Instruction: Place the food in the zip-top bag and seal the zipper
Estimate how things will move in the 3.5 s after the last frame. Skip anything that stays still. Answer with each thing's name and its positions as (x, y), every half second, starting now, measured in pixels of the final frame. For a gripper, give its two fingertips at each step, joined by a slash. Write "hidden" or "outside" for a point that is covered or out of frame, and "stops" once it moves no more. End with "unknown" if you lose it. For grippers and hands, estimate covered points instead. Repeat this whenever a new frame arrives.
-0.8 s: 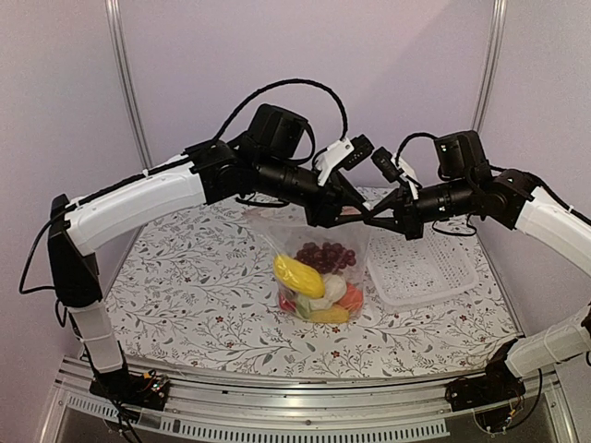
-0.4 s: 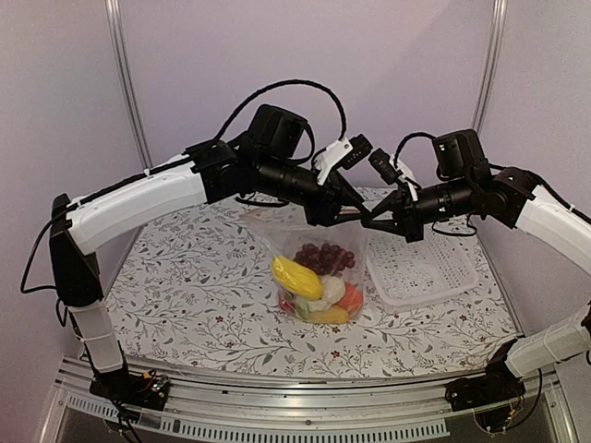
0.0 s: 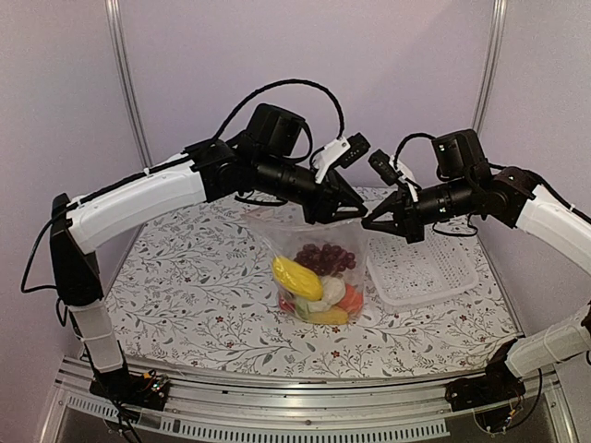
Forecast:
clear zip-top bag of toy food: (315, 262) (315, 262) (317, 261) (323, 260) (326, 261) (325, 264) (318, 237) (310, 220)
robot's left gripper: (360, 203)/(364, 211) (364, 212)/(366, 216) (362, 212)/(362, 214) (334, 218)/(335, 220) (293, 228)/(294, 230) (261, 235)/(262, 236) (254, 218)/(255, 219) (257, 217)/(259, 220)
robot's right gripper: (363, 224)/(363, 224) (364, 225)/(364, 225) (368, 219)/(368, 219) (377, 213)/(377, 213) (383, 206)/(383, 206) (379, 204)/(379, 204) (371, 191)/(371, 191) (368, 196)/(369, 195)

